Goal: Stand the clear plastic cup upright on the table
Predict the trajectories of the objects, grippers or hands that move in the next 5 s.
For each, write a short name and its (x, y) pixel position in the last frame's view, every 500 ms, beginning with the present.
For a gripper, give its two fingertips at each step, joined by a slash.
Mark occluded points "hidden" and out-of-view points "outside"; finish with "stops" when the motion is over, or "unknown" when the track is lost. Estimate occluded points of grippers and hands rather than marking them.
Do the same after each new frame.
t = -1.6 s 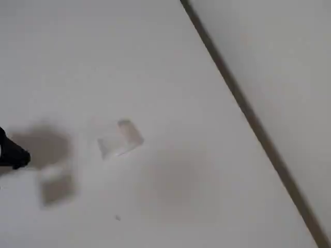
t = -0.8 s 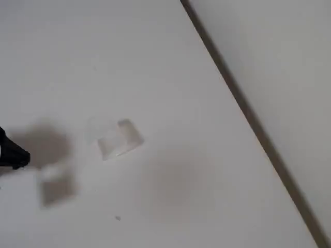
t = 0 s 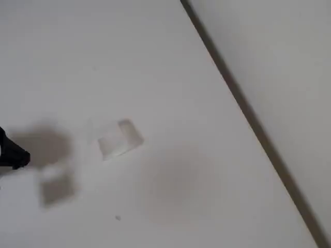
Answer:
clear plastic cup: (107, 136) (107, 136) (107, 136) (107, 136) (106, 137) (105, 137) (102, 133) (97, 127) (92, 122) (94, 124) (102, 125)
black robot gripper: (29, 156)/(27, 163) (41, 138)/(34, 156) (53, 120)/(41, 149) (67, 108)/(51, 144) (91, 119)/(68, 147) (115, 130)/(86, 149) (119, 127)/(95, 148) (110, 115)/(98, 145) (100, 104)/(102, 142) (101, 111)/(108, 143) (104, 112)/(119, 143)

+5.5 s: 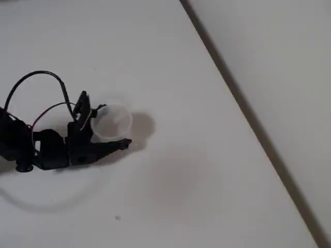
black robot gripper: (107, 105)/(131, 141) (95, 93)/(115, 140) (81, 90)/(96, 140) (57, 117)/(64, 146) (34, 145)/(32, 152) (34, 152)/(32, 160) stops

